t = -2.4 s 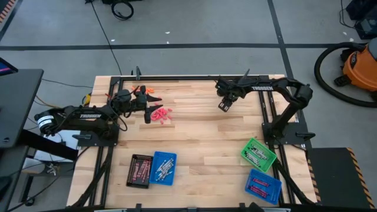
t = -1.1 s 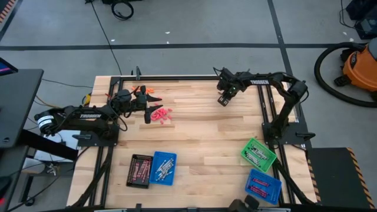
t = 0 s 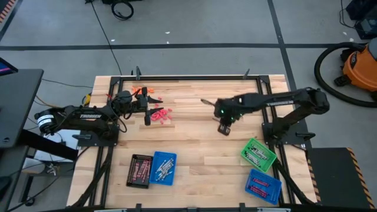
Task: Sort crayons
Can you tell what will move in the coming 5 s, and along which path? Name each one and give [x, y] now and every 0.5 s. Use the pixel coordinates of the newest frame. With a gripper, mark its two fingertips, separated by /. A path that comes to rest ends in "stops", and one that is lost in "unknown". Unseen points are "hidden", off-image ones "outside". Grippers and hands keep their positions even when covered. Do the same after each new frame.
dark red crayon: [220, 121] hidden hidden hidden hidden [262, 178] stops
robot's left gripper: [163, 102]/[164, 108] [163, 101]/[164, 106] [163, 98]/[164, 104] [163, 98]/[164, 104] [163, 98]/[164, 104] [161, 95]/[162, 100] [154, 94]/[155, 99] [149, 93]/[150, 98] [143, 92]/[144, 95] [142, 92]/[143, 94] [143, 96]/[144, 96]
robot's right gripper: [220, 122]/[221, 121] [233, 149]/[233, 148] [255, 178]/[256, 177] [267, 188]/[268, 188] [266, 185]/[269, 183] [242, 170]/[245, 166] [223, 135]/[224, 133] [221, 115]/[221, 113] [233, 92]/[234, 90] [243, 91]/[243, 90] [243, 91]/[243, 91]

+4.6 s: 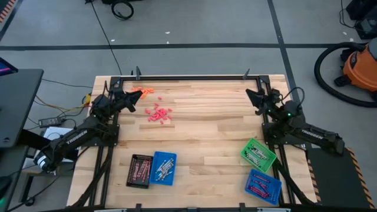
robot's right gripper: [245, 90]/[245, 89] [242, 92]/[243, 92] [240, 94]/[241, 94] [240, 94]/[241, 94] [240, 94]/[241, 94] [240, 94]/[241, 94] [240, 94]/[241, 94] [240, 94]/[241, 94] [238, 119]/[238, 119] [254, 143]/[254, 143] [250, 140]/[250, 139]

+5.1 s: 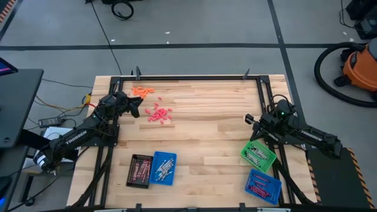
robot's right gripper: [250, 140]/[250, 139] [249, 138]/[248, 138] [238, 104]/[238, 104] [240, 97]/[240, 96] stops

